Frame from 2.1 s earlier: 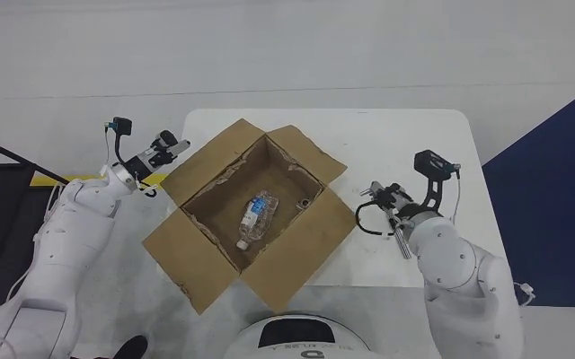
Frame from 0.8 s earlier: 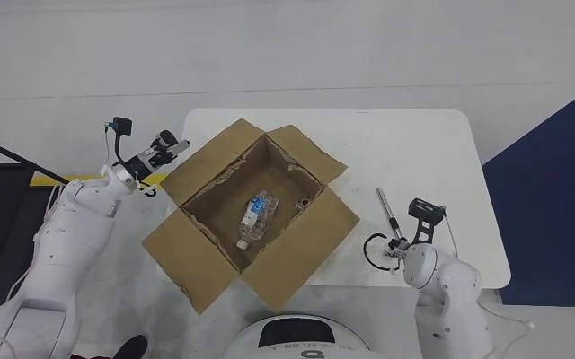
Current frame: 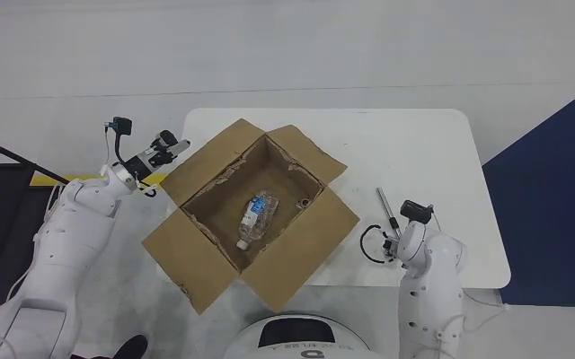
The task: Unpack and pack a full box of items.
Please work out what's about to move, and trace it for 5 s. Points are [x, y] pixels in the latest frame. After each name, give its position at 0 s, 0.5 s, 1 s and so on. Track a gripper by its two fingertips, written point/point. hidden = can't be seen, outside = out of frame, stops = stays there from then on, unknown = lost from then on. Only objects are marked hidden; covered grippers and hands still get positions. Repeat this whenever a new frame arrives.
small metal socket: [389, 253] [389, 253] [386, 232] [358, 221] hidden hidden [236, 195] stops
robot's right gripper: [383, 245]/[408, 257] [380, 246]/[398, 254] [384, 227]/[398, 234] [355, 218]/[369, 221] [291, 174]/[307, 169] [240, 192]/[252, 182] [232, 190]/[255, 177] [288, 177]/[342, 173] [356, 215]/[403, 227] [360, 202]/[407, 216] [362, 210]/[411, 215]

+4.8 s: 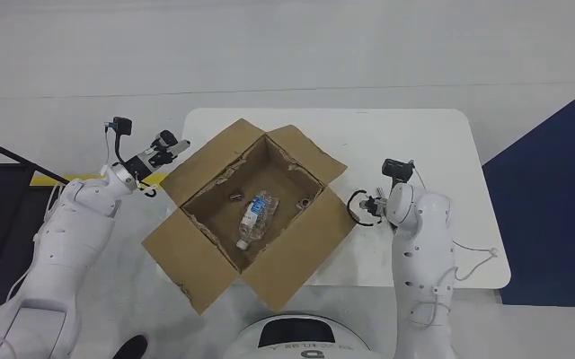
metal rod with black band: [394, 223] [394, 223] [395, 223] [398, 223] [398, 223] [396, 223] [395, 223] [390, 217] [384, 210] [345, 206] [298, 203]
robot's right gripper: [358, 203]/[407, 216] [374, 217]/[407, 216] [388, 221]/[412, 220] [389, 225]/[405, 225] [403, 220]/[404, 220] [391, 224]/[405, 224] [388, 223]/[401, 223] [393, 220]/[394, 220] [383, 208]/[384, 208] [371, 207]/[372, 207] [274, 189]/[275, 188]

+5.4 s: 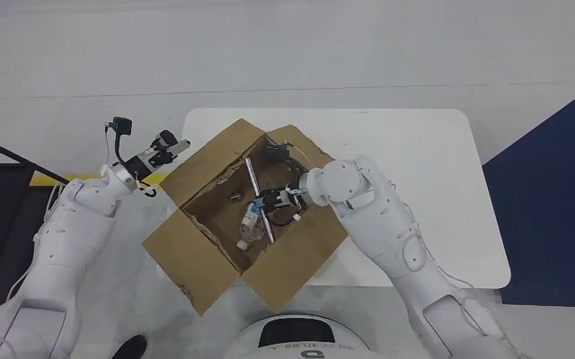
brown cardboard box: [252, 212] [252, 213] [262, 206] [264, 204] [264, 204] [264, 204] [264, 204] [262, 205] stops
metal rod with black band: [261, 201] [277, 196] [280, 190] [279, 189] [279, 189] [279, 189] [278, 189] stops
ring-shaped metal fitting: [304, 204] [303, 204] [307, 190] [308, 186] [308, 186] [308, 186] [306, 184] hidden hidden hidden hidden
robot's left gripper: [173, 135]/[188, 142] [173, 135]/[188, 142] [173, 135]/[188, 142] [173, 135]/[188, 142] [173, 135]/[188, 142] [173, 135]/[188, 142] [173, 135]/[188, 142] [173, 135]/[188, 142] [175, 145]/[190, 164] [152, 175]/[175, 216] [154, 182]/[177, 224]
robot's right gripper: [257, 204]/[258, 204] [263, 189]/[291, 185] [249, 159]/[295, 153] [254, 145]/[297, 143] [261, 143]/[299, 143] [328, 123]/[348, 147] [334, 105]/[328, 137] [313, 141]/[314, 160] [304, 150]/[313, 164] [289, 149]/[305, 163] [287, 147]/[304, 161]

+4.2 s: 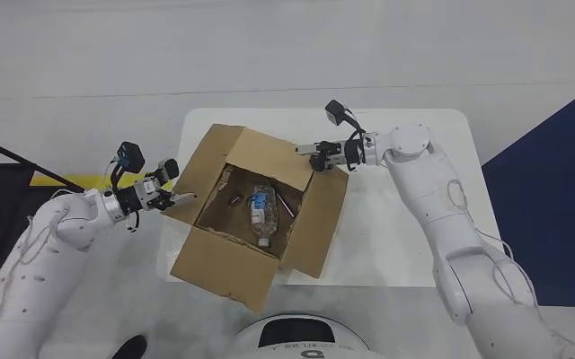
brown cardboard box: [258, 206] [258, 206] [258, 206] [258, 206] [257, 203] [256, 201] [256, 200] [257, 200] [261, 201] [265, 201] [269, 201]
robot's left gripper: [176, 161]/[195, 196] [141, 169]/[165, 208] [169, 200]/[185, 247] [157, 196]/[173, 245] [172, 191]/[190, 242] [184, 170]/[207, 216] [176, 151]/[207, 184] [109, 155]/[146, 167] [159, 163]/[191, 182] [188, 142]/[208, 179] [208, 153]/[232, 188]

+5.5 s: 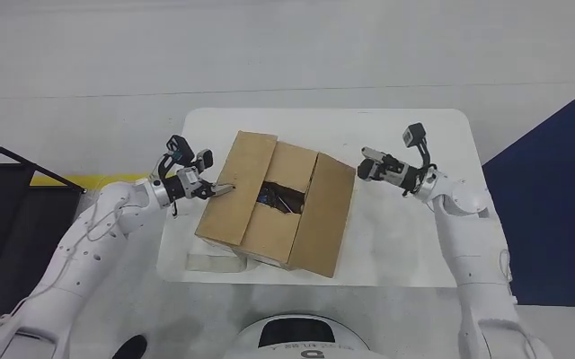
brown cardboard box: [270, 201] [271, 201] [274, 201] [267, 200] [261, 198] [261, 198] [261, 198] [261, 198] [263, 196] [269, 185] [275, 175]
robot's left gripper: [210, 152]/[234, 188] [214, 154]/[238, 190] [218, 153]/[240, 189] [216, 148]/[237, 185] [173, 137]/[196, 168] [175, 168]/[194, 207] [183, 187]/[196, 231] [183, 187]/[196, 232] [196, 203]/[204, 251] [203, 179]/[218, 221] [204, 157]/[224, 193]
robot's right gripper: [364, 149]/[359, 166] [345, 157]/[353, 182] [365, 139]/[349, 173] [309, 120]/[310, 158] [277, 116]/[287, 155] [274, 109]/[282, 146] [274, 109]/[282, 146] [274, 109]/[282, 146] [274, 109]/[282, 146] [274, 109]/[282, 146] [278, 99]/[284, 137]

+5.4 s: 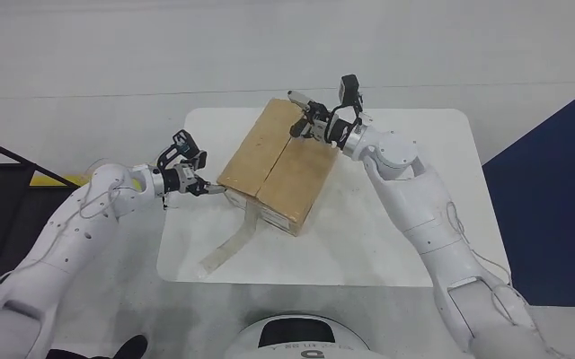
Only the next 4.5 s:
brown cardboard box: [279, 166] [279, 166] [282, 166] [286, 167] [286, 167] [286, 167] [289, 165] [296, 159] stops
robot's left gripper: [205, 154]/[226, 189] [215, 169]/[231, 206] [224, 184]/[236, 227] [225, 187]/[236, 226] [218, 191]/[228, 229] [223, 226]/[224, 271] [237, 216]/[239, 255] [254, 200]/[258, 236] [250, 198]/[254, 235] [257, 206]/[259, 244]
robot's right gripper: [291, 90]/[293, 125] [269, 102]/[279, 137] [265, 106]/[276, 140] [275, 108]/[284, 142] [281, 106]/[287, 140] [286, 107]/[290, 141] [298, 109]/[298, 144] [307, 107]/[303, 141] [321, 105]/[309, 134] [333, 109]/[316, 137]

